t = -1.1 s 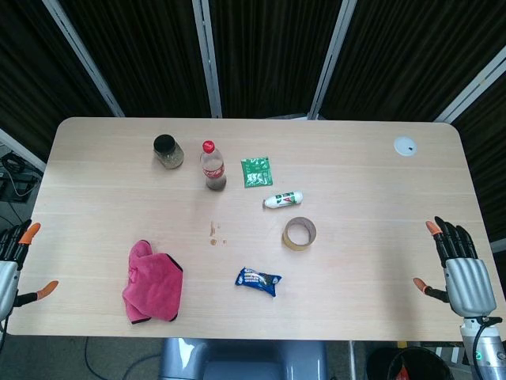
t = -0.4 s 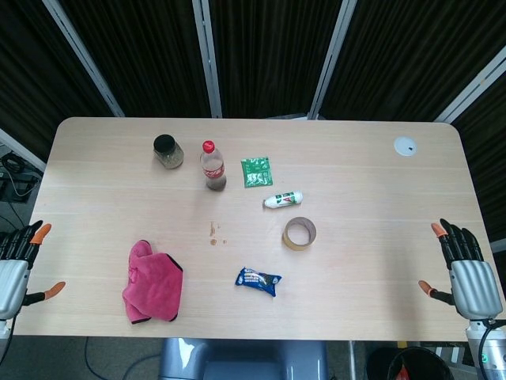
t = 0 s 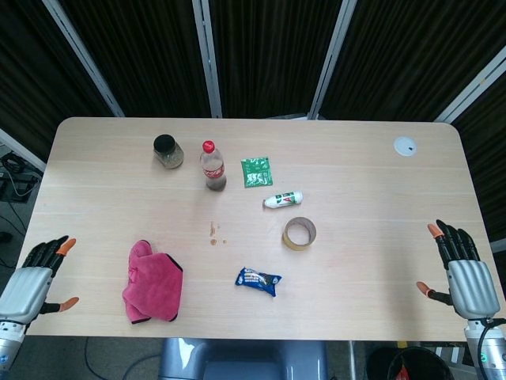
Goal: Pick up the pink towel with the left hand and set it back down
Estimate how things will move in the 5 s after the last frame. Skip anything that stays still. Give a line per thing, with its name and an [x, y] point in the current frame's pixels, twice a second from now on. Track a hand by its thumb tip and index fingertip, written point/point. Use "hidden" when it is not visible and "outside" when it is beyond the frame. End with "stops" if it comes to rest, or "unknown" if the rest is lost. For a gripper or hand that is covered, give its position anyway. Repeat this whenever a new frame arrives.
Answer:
pink towel: [153, 284] [153, 284] [153, 284] [155, 287] [174, 266] [200, 240] [219, 240] [202, 233] [176, 228] [198, 235] [233, 241]
left robot hand: [77, 298]/[75, 240] [106, 306]/[116, 250] [130, 302]/[143, 250] [141, 293]/[149, 266] [164, 271]/[169, 245] [191, 247]/[195, 219] [210, 245]/[218, 219] [190, 236]/[197, 212] [162, 233]/[167, 208] [189, 239]/[196, 212] [225, 244]/[234, 218]

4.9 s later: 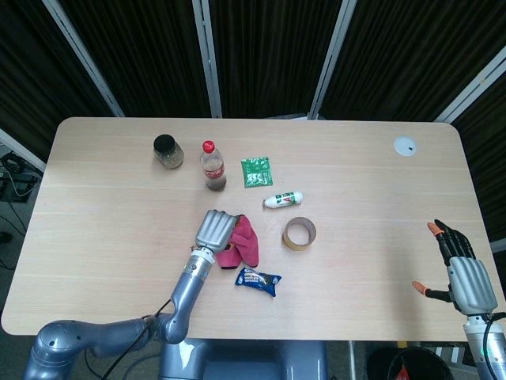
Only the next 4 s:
pink towel: [236, 243] [222, 234] [172, 218] [140, 212] [141, 221] [151, 227] [156, 230] stops
left robot hand: [229, 246]/[239, 219] [208, 237]/[215, 212] [157, 221]/[158, 196] [127, 218]/[128, 192] [129, 227]/[131, 199] [136, 237]/[141, 202] [115, 245]/[117, 199] [74, 263]/[67, 205] [57, 276]/[45, 218]

